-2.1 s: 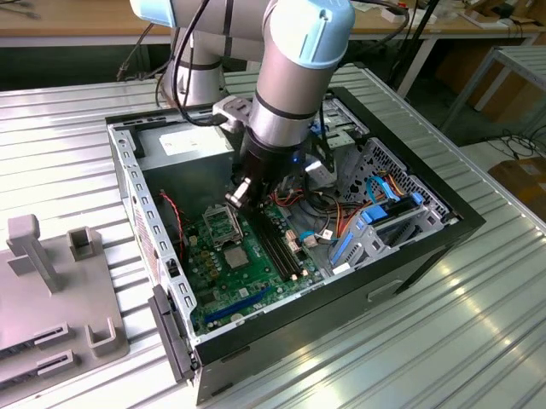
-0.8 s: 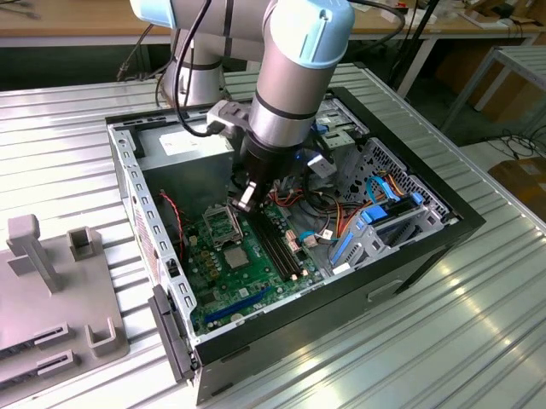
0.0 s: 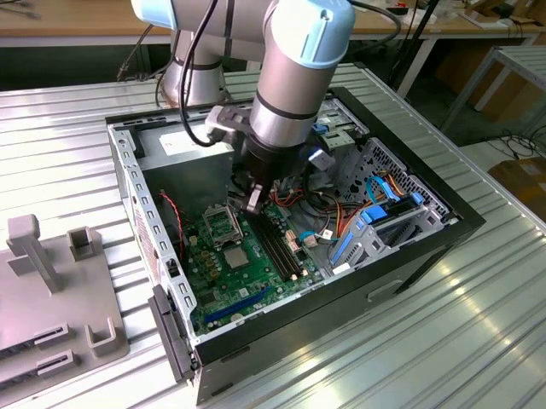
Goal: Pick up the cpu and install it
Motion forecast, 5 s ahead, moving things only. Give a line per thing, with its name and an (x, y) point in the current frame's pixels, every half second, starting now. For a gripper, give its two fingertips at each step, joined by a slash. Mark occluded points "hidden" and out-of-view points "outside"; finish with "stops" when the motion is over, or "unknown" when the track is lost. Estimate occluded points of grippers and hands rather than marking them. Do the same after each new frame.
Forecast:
gripper: (250, 218)/(250, 218) (251, 218)/(251, 219) (251, 218)/(251, 219) (249, 213)/(249, 214) (247, 211)/(247, 211) (247, 211)/(247, 211) (246, 207)/(246, 207) (245, 205)/(245, 205) (243, 203)/(243, 203) stops

